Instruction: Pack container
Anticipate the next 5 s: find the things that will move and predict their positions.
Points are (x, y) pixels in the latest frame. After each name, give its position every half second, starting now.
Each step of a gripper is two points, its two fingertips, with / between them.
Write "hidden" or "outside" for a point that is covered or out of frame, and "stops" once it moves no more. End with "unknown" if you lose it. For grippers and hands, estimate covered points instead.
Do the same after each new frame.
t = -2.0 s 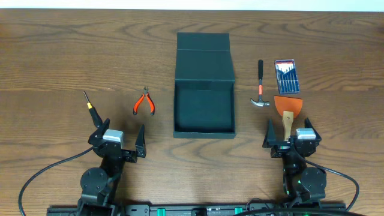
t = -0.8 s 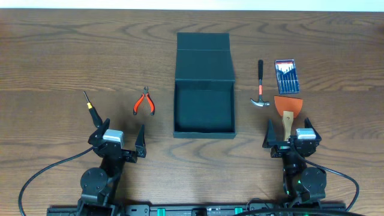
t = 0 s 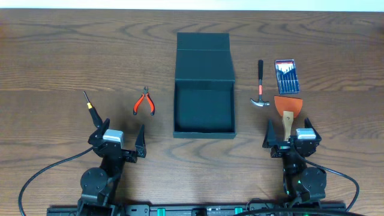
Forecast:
robot's right gripper: (270, 120)/(303, 119) (270, 120)/(303, 119) (270, 120)/(303, 119) (270, 120)/(303, 119) (269, 120)/(301, 120) (269, 116)/(301, 117) (282, 74)/(320, 75) (297, 72)/(341, 72) (305, 99)/(347, 102) (302, 108)/(339, 113) (293, 116)/(326, 121)

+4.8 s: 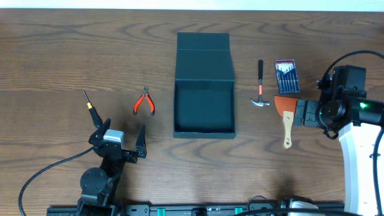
robot's right gripper: (298, 115)/(332, 120) (287, 117)/(318, 122) (288, 109)/(318, 115) (283, 114)/(312, 120) (279, 114)/(306, 120) (274, 122)/(301, 127) (280, 122)/(298, 125) (285, 123)/(292, 124) stops

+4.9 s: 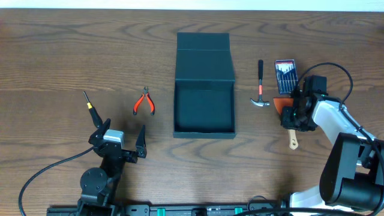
orange scraper with wooden handle: (290, 118) (289, 109) (289, 101) (288, 90) (278, 75) (258, 63) (234, 60) (209, 80) (208, 86) (207, 95) (207, 101)
robot's right gripper: (286, 123)/(291, 124) (288, 116)/(293, 117) (288, 107)/(292, 107) (285, 94)/(288, 94) (276, 81)/(279, 80) (261, 65)/(264, 64) (235, 68)/(237, 67) (216, 89)/(217, 87) (214, 93)/(216, 92) (214, 102)/(215, 101) (215, 110)/(216, 108)

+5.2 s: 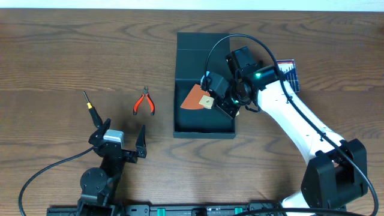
orange scraper with wooden handle: (207, 102) (205, 99) (203, 104) (202, 118) stops
robot's right gripper: (214, 108)/(215, 106) (213, 105)/(213, 103) (210, 110)/(211, 108) (203, 122)/(213, 100) (200, 103)/(216, 83) (229, 82)/(255, 70) (257, 79)/(286, 77) (256, 88)/(285, 89) (255, 96)/(281, 97) (255, 87)/(279, 88) (252, 89)/(277, 90)

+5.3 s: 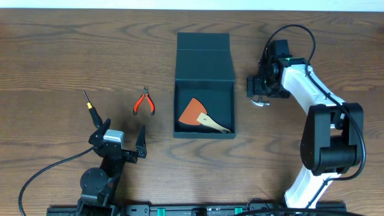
robot's right gripper: (250, 92)/(274, 93) (249, 92)/(274, 94) (249, 92)/(274, 93) (250, 89)/(275, 91) (250, 90)/(274, 92) (250, 95)/(274, 98) (249, 97)/(271, 100) stops

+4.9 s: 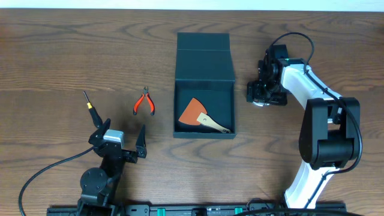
small claw hammer with black and orange handle: (260, 85) (263, 85) (263, 84) (263, 84) (263, 85) (263, 84) (266, 77) (269, 67) (260, 62) (230, 71) (215, 83)
robot's right gripper: (249, 100)/(271, 103) (255, 101)/(270, 102) (255, 100)/(268, 102) (255, 100)/(268, 102) (254, 102)/(268, 103) (254, 101)/(267, 102) (256, 94)/(270, 95) (260, 85)/(274, 86) (250, 84)/(265, 83) (226, 95)/(239, 89) (218, 109)/(228, 100)

